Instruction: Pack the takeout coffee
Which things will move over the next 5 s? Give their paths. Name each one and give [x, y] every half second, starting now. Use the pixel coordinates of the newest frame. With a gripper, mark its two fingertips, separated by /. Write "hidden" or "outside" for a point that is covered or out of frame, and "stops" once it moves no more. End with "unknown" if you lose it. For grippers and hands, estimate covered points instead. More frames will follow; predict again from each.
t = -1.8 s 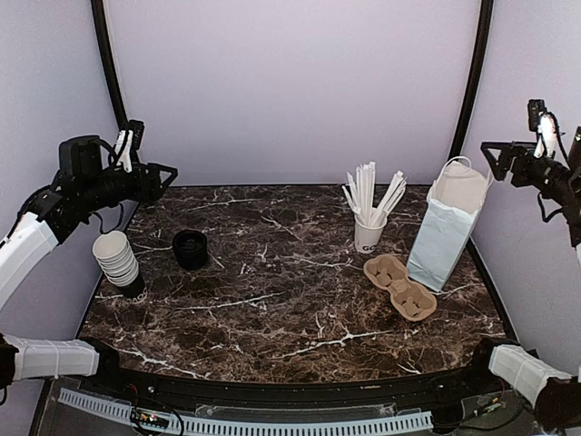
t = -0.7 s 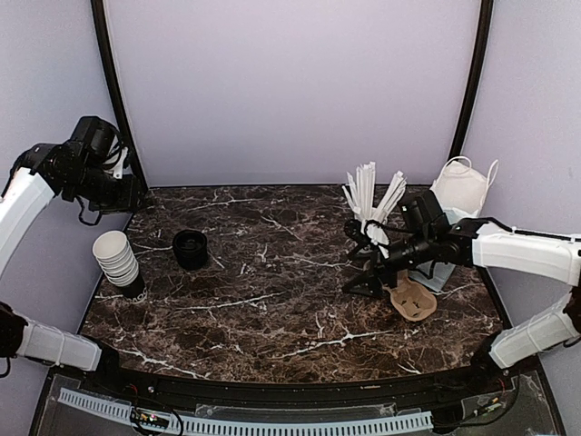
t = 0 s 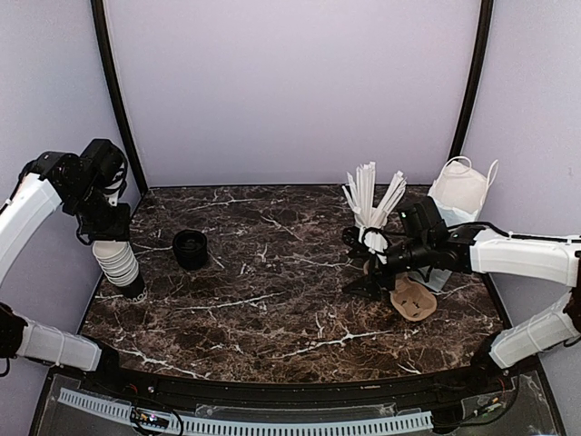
stack of paper cups: [120, 266] [120, 266] [122, 269] [129, 262] [136, 244] [136, 231] [136, 236] stops
black paper coffee cup: [115, 255] [115, 255] [116, 258] [122, 251] [129, 232] [131, 219] [130, 215] [122, 211] [104, 186] [197, 205] [272, 280]
robot's left gripper: [113, 237]/[129, 238] [121, 248]/[129, 249] [124, 249]/[125, 249] [128, 233]/[129, 233] [145, 218]/[146, 218] [150, 211]/[151, 212] [144, 204]/[145, 204] [136, 203]/[137, 203] [115, 173]/[116, 174] [203, 190]/[204, 190] [300, 290]/[300, 291]
robot's right gripper: [344, 290]/[350, 256] [344, 290]/[350, 256] [345, 289]/[351, 255] [345, 289]/[351, 254] [346, 288]/[352, 254] [346, 289]/[353, 255] [346, 289]/[353, 255] [347, 289]/[353, 254] [347, 290]/[354, 255] [380, 246]/[393, 213] [386, 252]/[399, 221]

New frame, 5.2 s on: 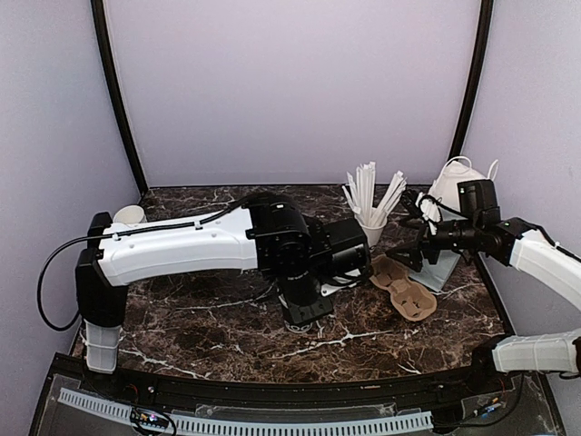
black paper coffee cup: [298, 308] [306, 306] [286, 294] [279, 289] stops
black plastic cup lid: hidden hidden hidden hidden [190, 242] [190, 242] [190, 242] [190, 242] [190, 242] [190, 230] [242, 194]
robot's left gripper: [310, 306]/[310, 307] [324, 308]/[324, 309] [300, 294]/[300, 295] [290, 289]/[297, 298] [263, 245]/[277, 258] [190, 225]/[203, 232] [196, 240]/[210, 250] [196, 244]/[205, 251] [197, 249]/[203, 254] [198, 244]/[202, 247] [239, 206]/[242, 207]
robot's right gripper: [388, 252]/[401, 223] [388, 252]/[402, 223] [388, 253]/[402, 224] [388, 254]/[402, 225] [388, 254]/[402, 225] [388, 255]/[402, 226] [388, 256]/[402, 227] [388, 258]/[402, 228] [389, 258]/[402, 228] [389, 258]/[402, 228] [384, 239]/[397, 212]

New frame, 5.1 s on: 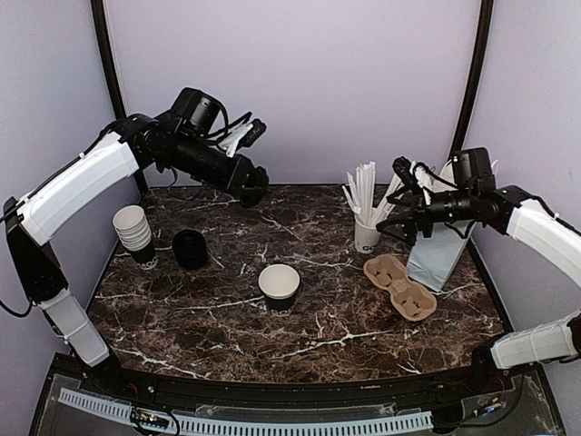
black plastic cup lid: [254, 186] [290, 186] [294, 188] [301, 194] [298, 185] [294, 184] [288, 184] [286, 235] [284, 277] stops
robot's left gripper: [261, 190]/[265, 191] [291, 186]/[292, 185] [292, 186]/[291, 184] [296, 188]/[295, 186] [294, 180]/[292, 178] [293, 176]/[291, 174] [293, 178]/[288, 173] [272, 196]/[271, 191] [260, 236]/[272, 233] [269, 264]/[280, 269] [295, 270]/[310, 278]
robot's right gripper: [378, 228]/[388, 200] [349, 207]/[356, 188] [321, 204]/[326, 174] [313, 212]/[317, 174] [303, 202]/[310, 168] [298, 196]/[306, 167] [297, 192]/[305, 167] [304, 212]/[312, 189] [317, 238]/[322, 213] [327, 257]/[330, 236] [356, 249]/[363, 229]

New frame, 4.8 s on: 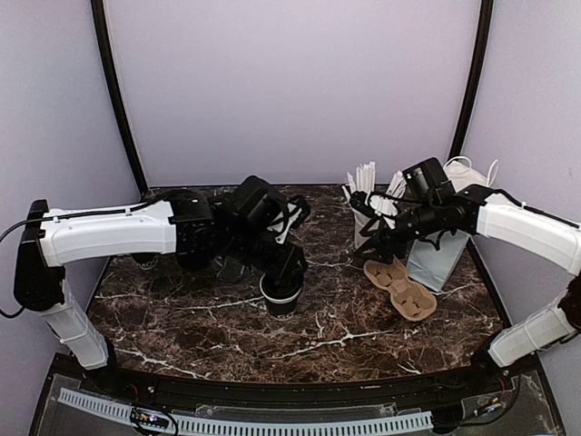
black plastic cup lid: [282, 280] [281, 279] [281, 278] [280, 279] [280, 280] [277, 271] [318, 217] [315, 190] [307, 168] [303, 163] [301, 162]
robot's left gripper: [292, 262]/[305, 269] [297, 280]/[310, 286] [295, 280]/[300, 282] [294, 280]/[301, 284] [294, 286]/[299, 288] [290, 277]/[293, 279] [332, 226]/[334, 227] [309, 170]/[309, 170] [303, 163]/[302, 163] [297, 155]/[296, 154] [296, 156]/[294, 155]
robot's right gripper: [357, 254]/[363, 234] [354, 247]/[361, 227] [354, 249]/[361, 230] [354, 249]/[361, 229] [354, 249]/[361, 229] [353, 249]/[360, 229] [349, 217]/[351, 193] [333, 195]/[329, 165] [318, 178]/[321, 148] [308, 181]/[311, 150] [301, 177]/[307, 153]

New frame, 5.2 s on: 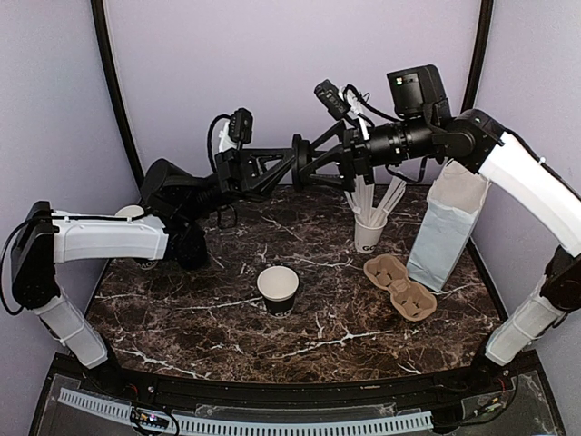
black paper coffee cup: [278, 291] [278, 291] [278, 291] [282, 293] [290, 298] [296, 302] stops
black plastic cup lid: [300, 163] [306, 195] [321, 215] [320, 234] [315, 253] [310, 271] [301, 279] [297, 285] stops
robot's left gripper: [295, 156]/[293, 155] [294, 191]/[289, 181] [239, 249]/[261, 248] [248, 279]/[267, 281] [273, 290]/[287, 293] [267, 269]/[285, 277] [229, 286]/[249, 290] [239, 296]/[257, 297] [248, 303]/[265, 303] [243, 302]/[260, 301] [254, 295]/[267, 290]
robot's right gripper: [301, 175]/[306, 154] [308, 205]/[315, 185] [325, 228]/[332, 204] [322, 248]/[328, 223] [324, 263]/[327, 237] [315, 285]/[312, 257] [304, 288]/[302, 260] [303, 298]/[301, 269] [299, 300]/[297, 269] [306, 295]/[304, 258] [315, 254]/[324, 239]

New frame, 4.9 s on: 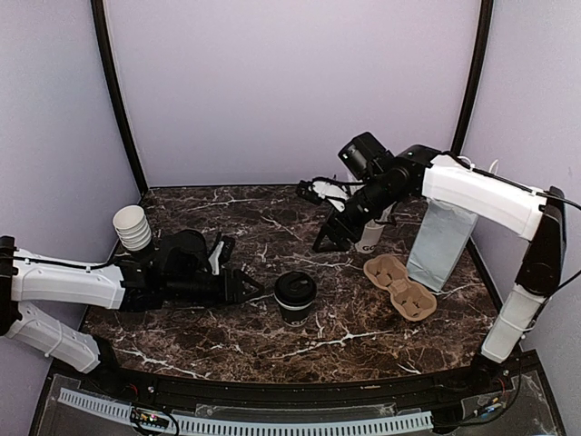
robot's left gripper: [251, 295]/[264, 290] [267, 293]/[280, 287] [271, 294]/[284, 288] [274, 295]/[282, 290] [276, 298]/[280, 292] [278, 297]/[281, 292] [274, 295]/[280, 291] [270, 298]/[280, 292] [263, 295]/[273, 290] [267, 293]/[276, 287] [268, 289]/[276, 284]
robot's right gripper: [315, 250]/[324, 232] [312, 267]/[322, 256] [307, 278]/[315, 268] [302, 286]/[309, 278] [302, 291]/[307, 286] [305, 292]/[309, 287] [312, 291]/[317, 283] [325, 293]/[330, 285] [324, 298]/[329, 291] [319, 297]/[324, 291] [317, 298]/[322, 294]

